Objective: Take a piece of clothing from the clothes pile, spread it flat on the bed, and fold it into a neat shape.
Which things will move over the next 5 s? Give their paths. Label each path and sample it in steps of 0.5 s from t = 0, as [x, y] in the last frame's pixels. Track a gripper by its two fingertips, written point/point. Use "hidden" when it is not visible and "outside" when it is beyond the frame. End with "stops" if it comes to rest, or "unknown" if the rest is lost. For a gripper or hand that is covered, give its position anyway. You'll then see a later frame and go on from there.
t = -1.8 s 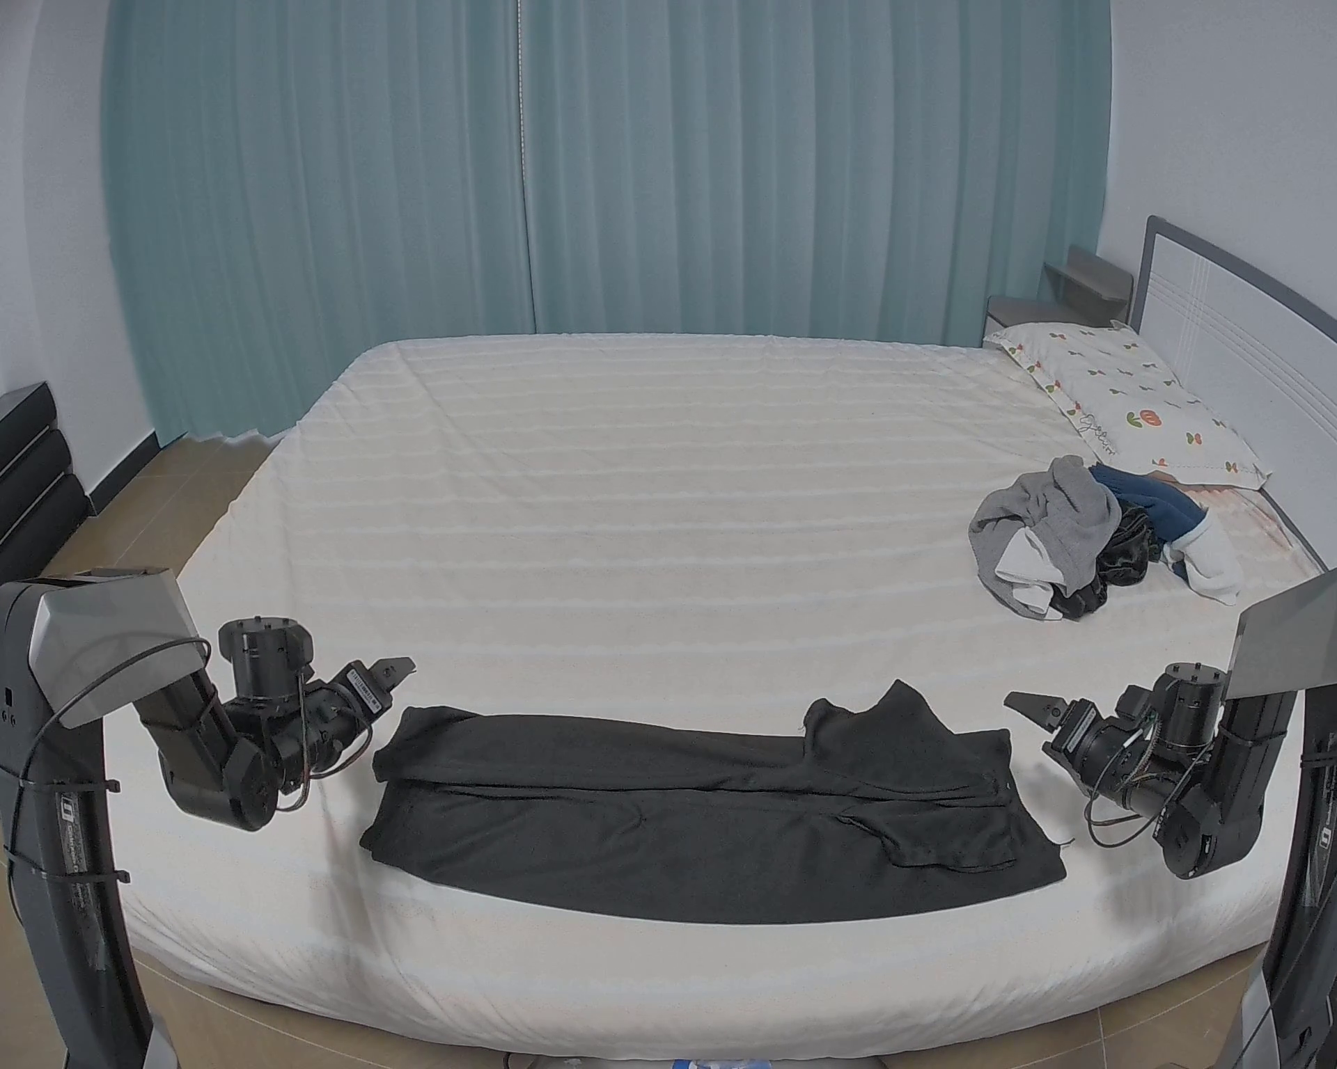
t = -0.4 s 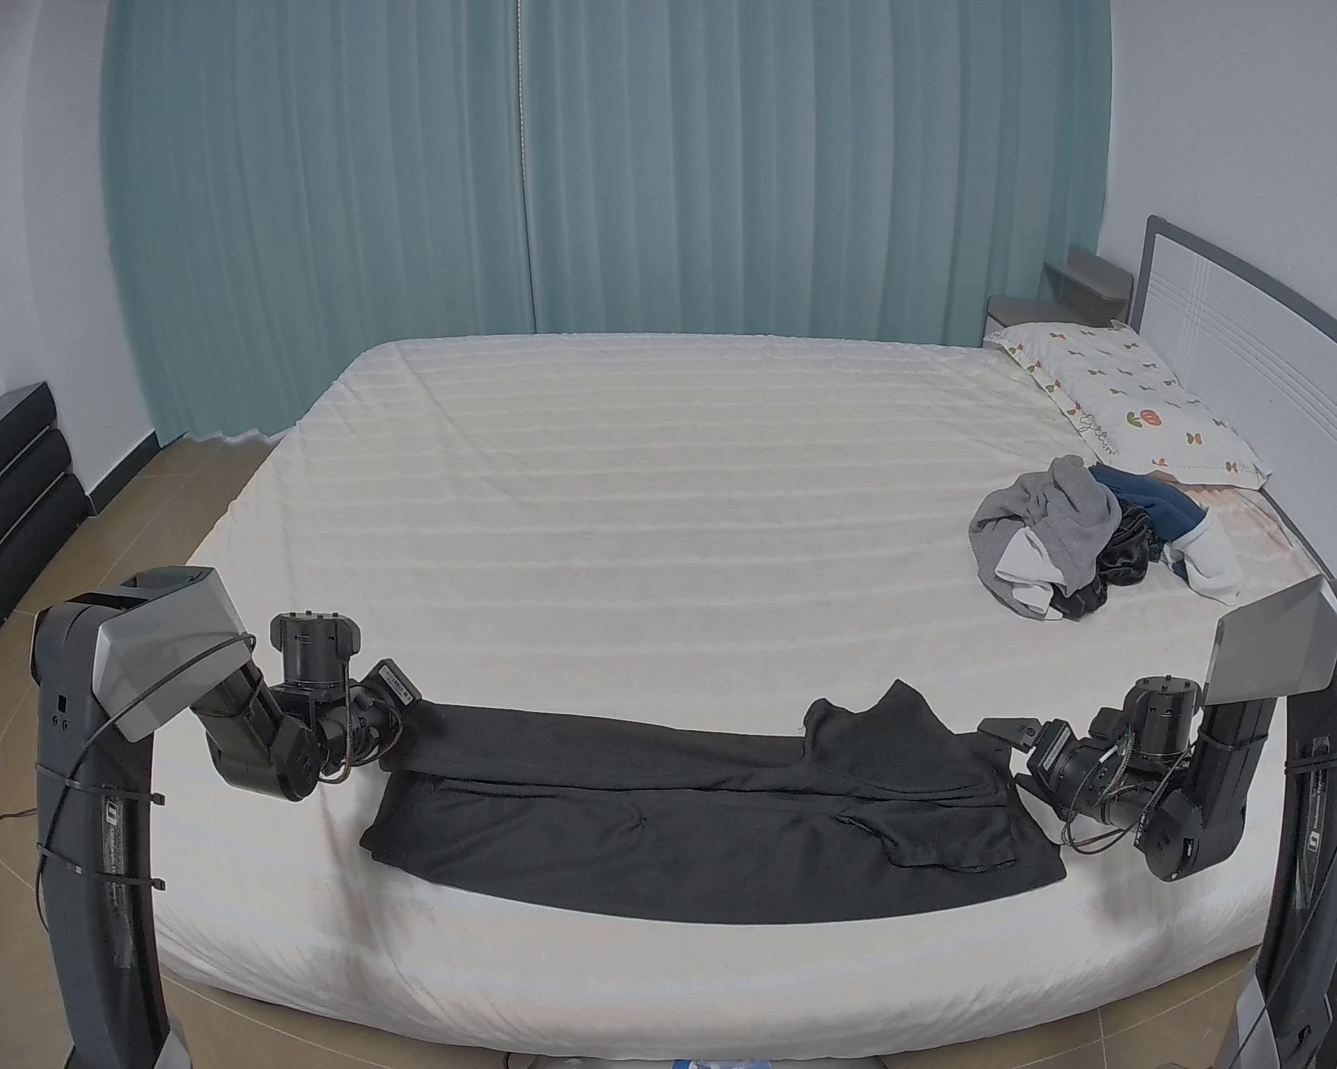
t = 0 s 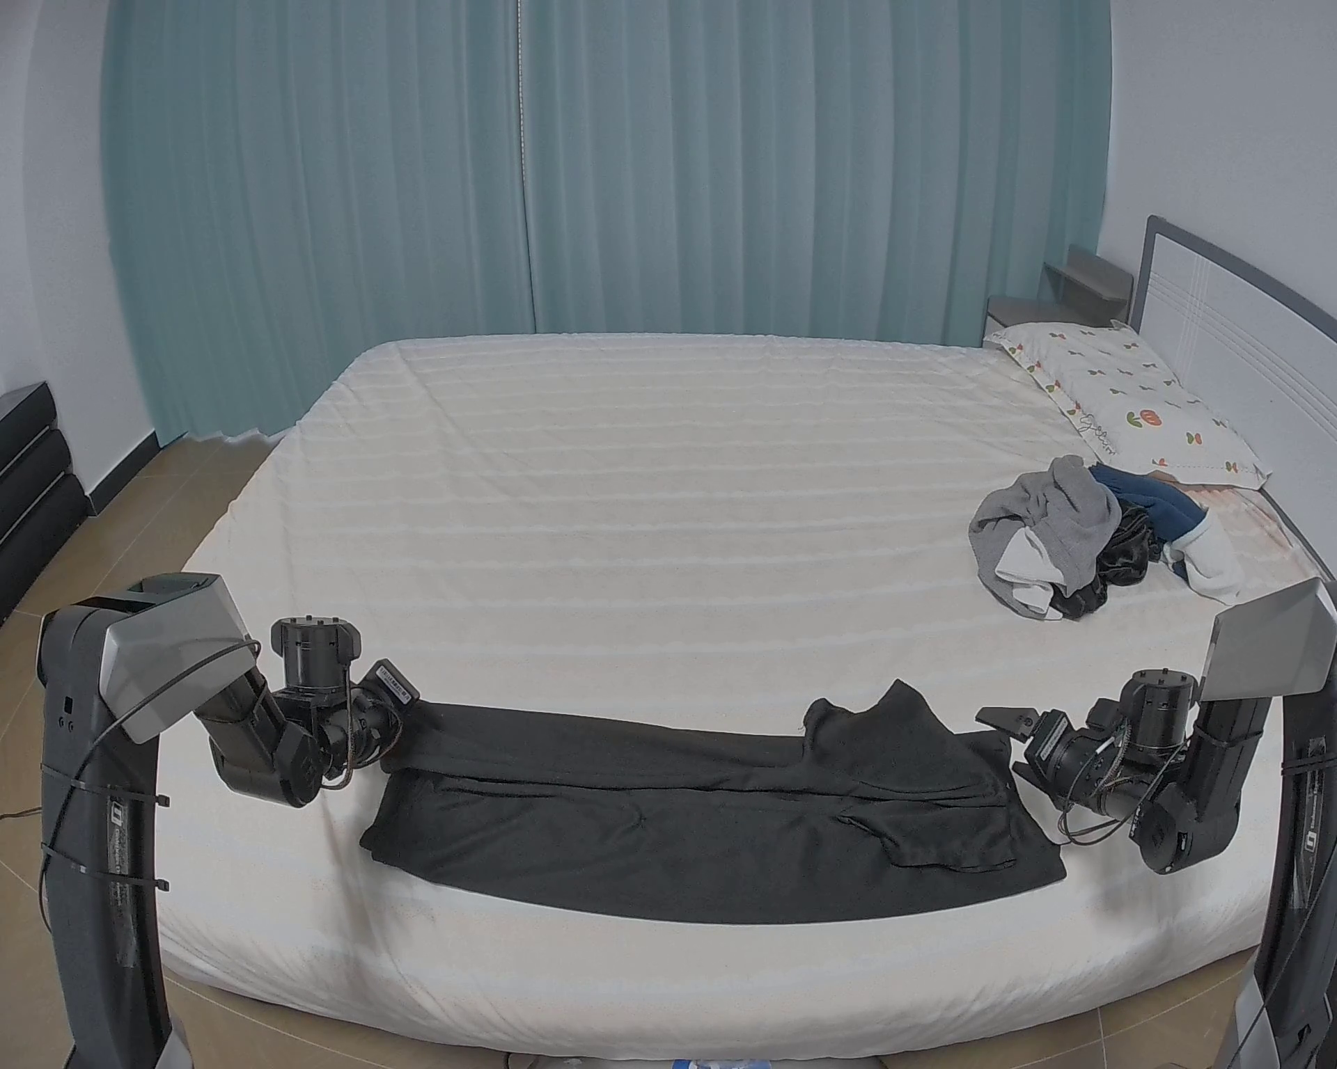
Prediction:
black trousers: [731, 810] [731, 810] [731, 808] [731, 808] [731, 808] [730, 794] [729, 764] [729, 750] stops
robot's left gripper: [400, 697]/[403, 694] [401, 700]/[404, 696] [401, 700]/[404, 697] [401, 705]/[404, 701] [366, 715]/[413, 654] [342, 752]/[388, 684] [376, 817]/[430, 748] [393, 790]/[449, 726] [415, 771]/[419, 767] [412, 773]/[415, 769] [410, 781]/[413, 776]
robot's right gripper: [985, 706]/[1018, 756] [979, 698]/[1012, 746] [1009, 710]/[1010, 713] [1013, 692]/[1023, 707] [1013, 657]/[1046, 711] [1036, 708]/[1067, 774] [1023, 753]/[1050, 824] [1008, 774]/[1038, 843] [985, 783]/[1023, 848] [961, 770]/[1000, 833] [974, 786]/[978, 792]

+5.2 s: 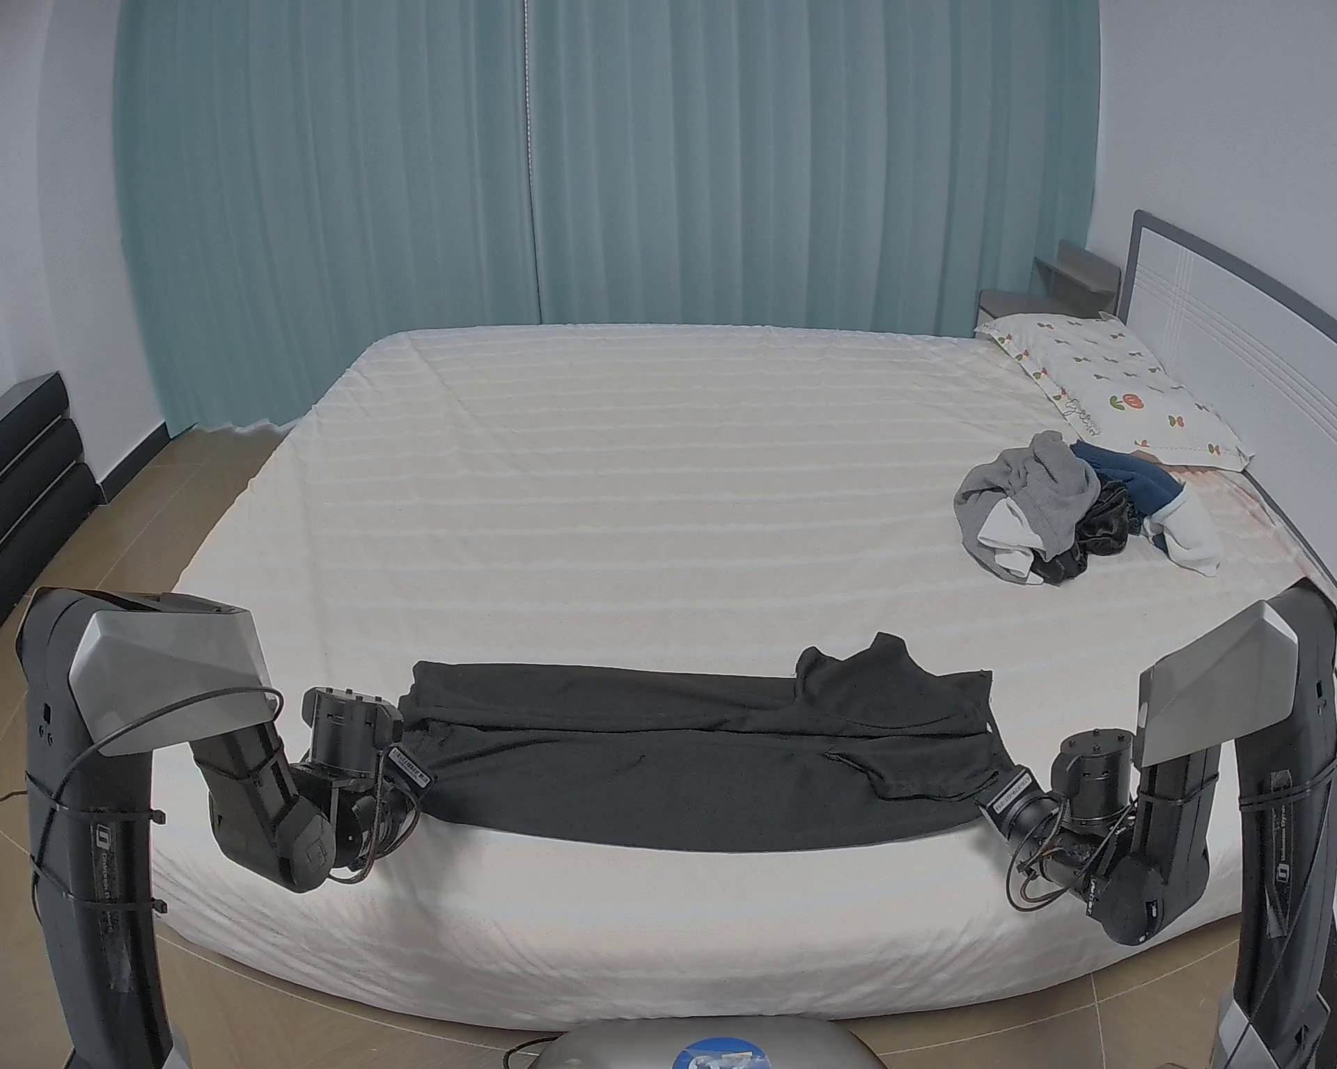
black trousers: [725, 752] [719, 764] [716, 777] [714, 790] [712, 798] [712, 798] [712, 798] [712, 797] [710, 795] [709, 794] [710, 767]
robot's left gripper: [406, 787]/[409, 783] [391, 816]/[395, 812] [392, 864]/[397, 860] [356, 892]/[427, 842] [333, 809]/[388, 742] [357, 784]/[414, 719] [392, 773]/[426, 738] [398, 714]/[402, 710] [398, 708]/[401, 703] [396, 696]/[399, 691] [393, 600]/[395, 595]
robot's right gripper: [984, 789]/[987, 792] [1005, 800]/[1007, 804] [1018, 821]/[1020, 824] [1010, 785]/[1053, 843] [1034, 701]/[1069, 767] [997, 670]/[1034, 736] [972, 693]/[1012, 757] [933, 693]/[977, 753] [918, 689]/[960, 749] [944, 721]/[947, 724] [968, 625]/[970, 629]

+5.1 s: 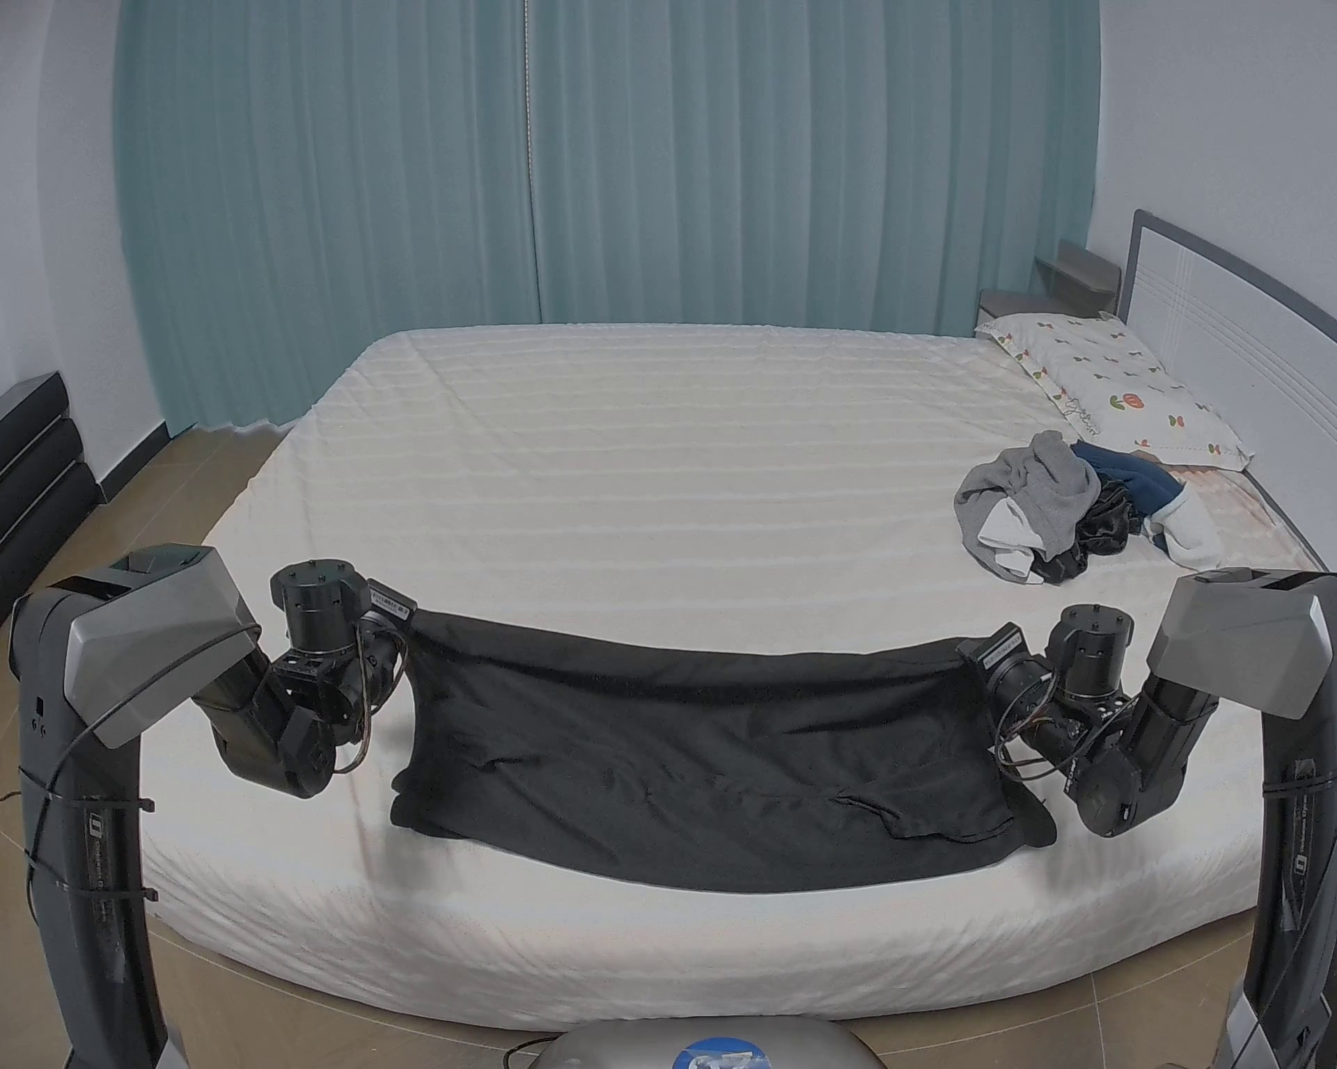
black trousers: [710, 760] [719, 770] [728, 779] [733, 785] [733, 785] [730, 787] [722, 791] stops
robot's left gripper: [393, 609]/[395, 604] [394, 678]/[397, 674] [373, 740]/[421, 676] [383, 792]/[433, 730] [376, 796]/[434, 743] [396, 800]/[400, 798] [371, 838]/[375, 836] [348, 852]/[388, 843] [341, 804]/[411, 761] [365, 752]/[442, 727] [382, 771]/[460, 757]
robot's right gripper: [967, 639]/[969, 643] [964, 715]/[967, 718] [946, 725]/[979, 761] [971, 701]/[1014, 759] [974, 700]/[1016, 759] [976, 699]/[1017, 758] [977, 698]/[1018, 757] [979, 694]/[1020, 754] [989, 691]/[1027, 752] [983, 701]/[1022, 761] [979, 704]/[1018, 764]

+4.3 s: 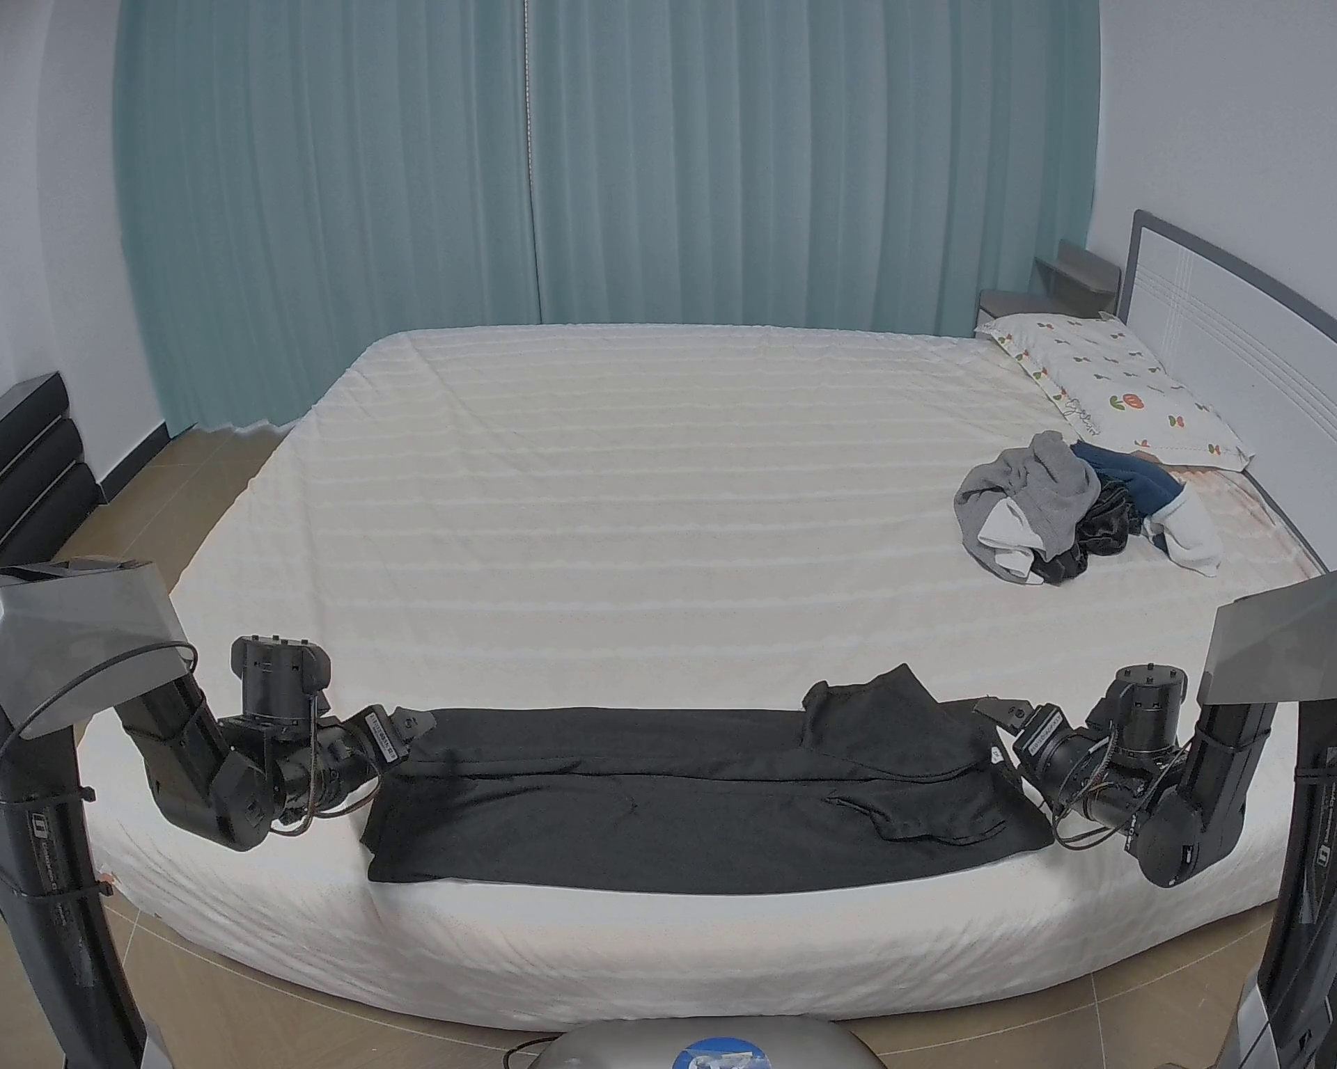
black trousers: [716, 793] [716, 793] [716, 793] [716, 793] [716, 793] [714, 793] [709, 792] [703, 790] [682, 788] [670, 786] [673, 773]
robot's left gripper: [358, 761]/[428, 720] [379, 766]/[457, 752] [372, 757]/[451, 742] [388, 749]/[467, 735] [393, 766]/[463, 754] [419, 755]/[426, 753] [404, 736]/[411, 734] [390, 723]/[396, 721] [365, 706]/[371, 704] [365, 708]/[371, 706] [383, 705]/[389, 703]
robot's right gripper: [984, 698]/[1023, 758] [982, 704]/[1020, 763] [979, 704]/[1018, 764] [979, 704]/[1017, 764] [978, 704]/[1017, 764] [985, 693]/[1023, 753] [1072, 653]/[1101, 723] [1133, 667]/[1138, 747] [1121, 698]/[1127, 777] stops

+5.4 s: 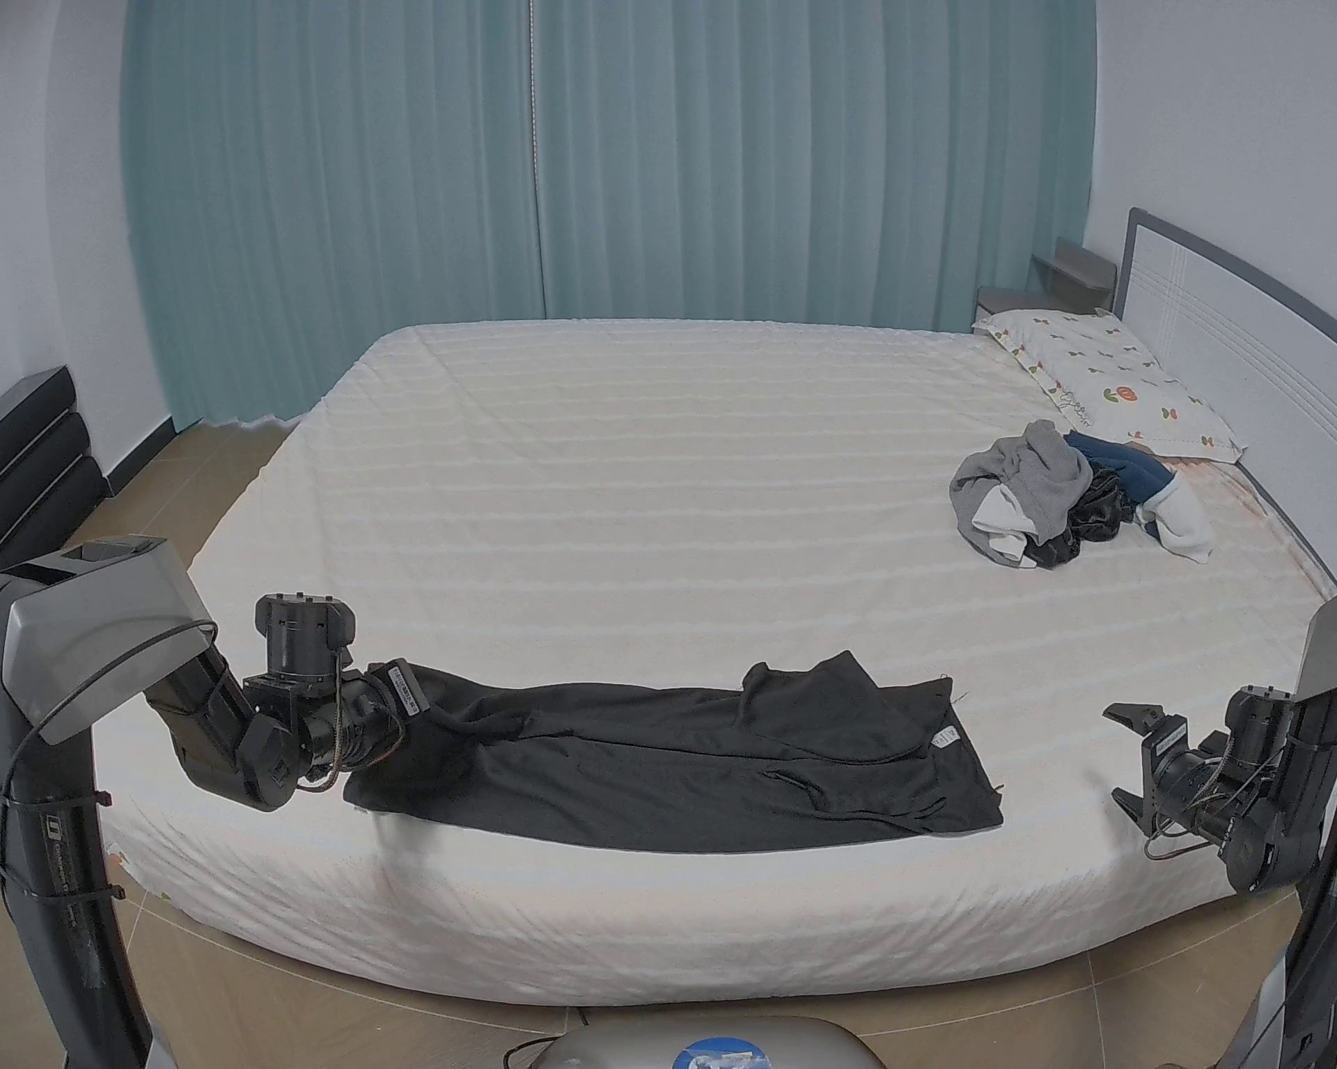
black trousers: [681, 758] [637, 760] [600, 762] [551, 769] [528, 776] [523, 782] [527, 783] [598, 784] [685, 785] [742, 793] [753, 814]
robot's left gripper: [410, 694]/[417, 690] [435, 692]/[442, 689] [510, 671]/[518, 668] [591, 690]/[598, 687] [591, 707]/[635, 688] [539, 718]/[628, 669] [444, 727]/[500, 648] [394, 745]/[434, 662] [391, 755]/[430, 673] stops
robot's right gripper: [1115, 705]/[1121, 783] [1093, 720]/[1102, 798] [1082, 731]/[1093, 808] [1076, 736]/[1088, 813] [1072, 739]/[1085, 816] [1070, 744]/[1083, 820] [1069, 745]/[1082, 821] [1052, 746]/[1070, 819] [955, 730]/[990, 795] [910, 665]/[950, 733] [875, 668]/[920, 732]

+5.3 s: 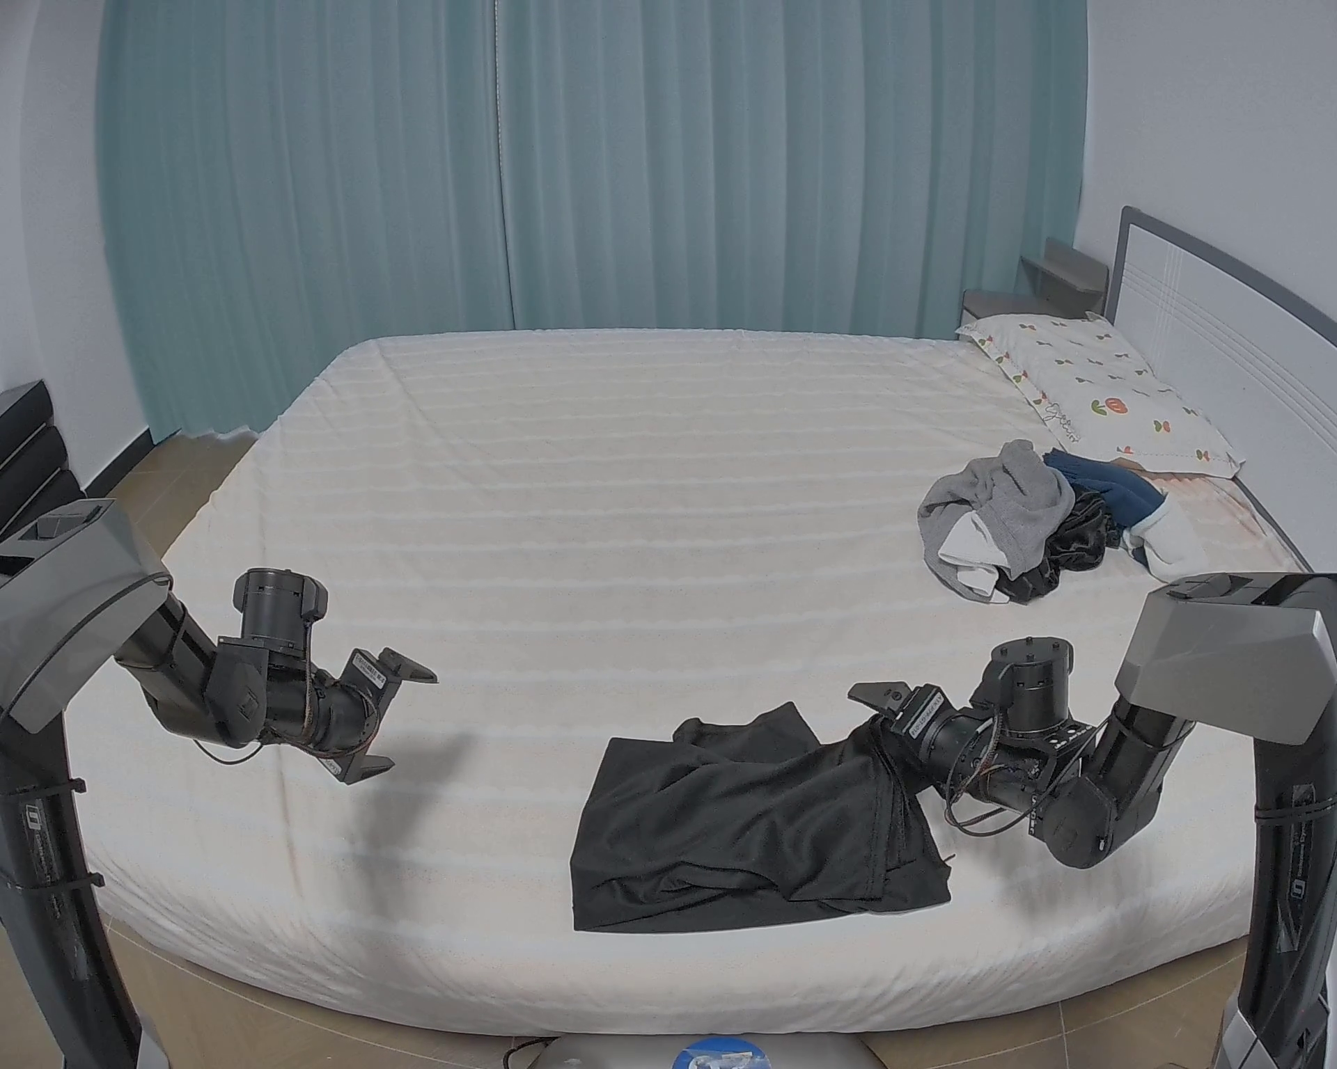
robot's right gripper: [858, 682]/[905, 743] [873, 729]/[879, 737] [918, 715]/[921, 718] [903, 701]/[940, 756] [865, 790]/[922, 818] [866, 826]/[895, 832] [904, 849]/[908, 849] [934, 862]/[937, 862] [919, 807]/[970, 826] [877, 720]/[928, 752] [883, 724]/[909, 740]

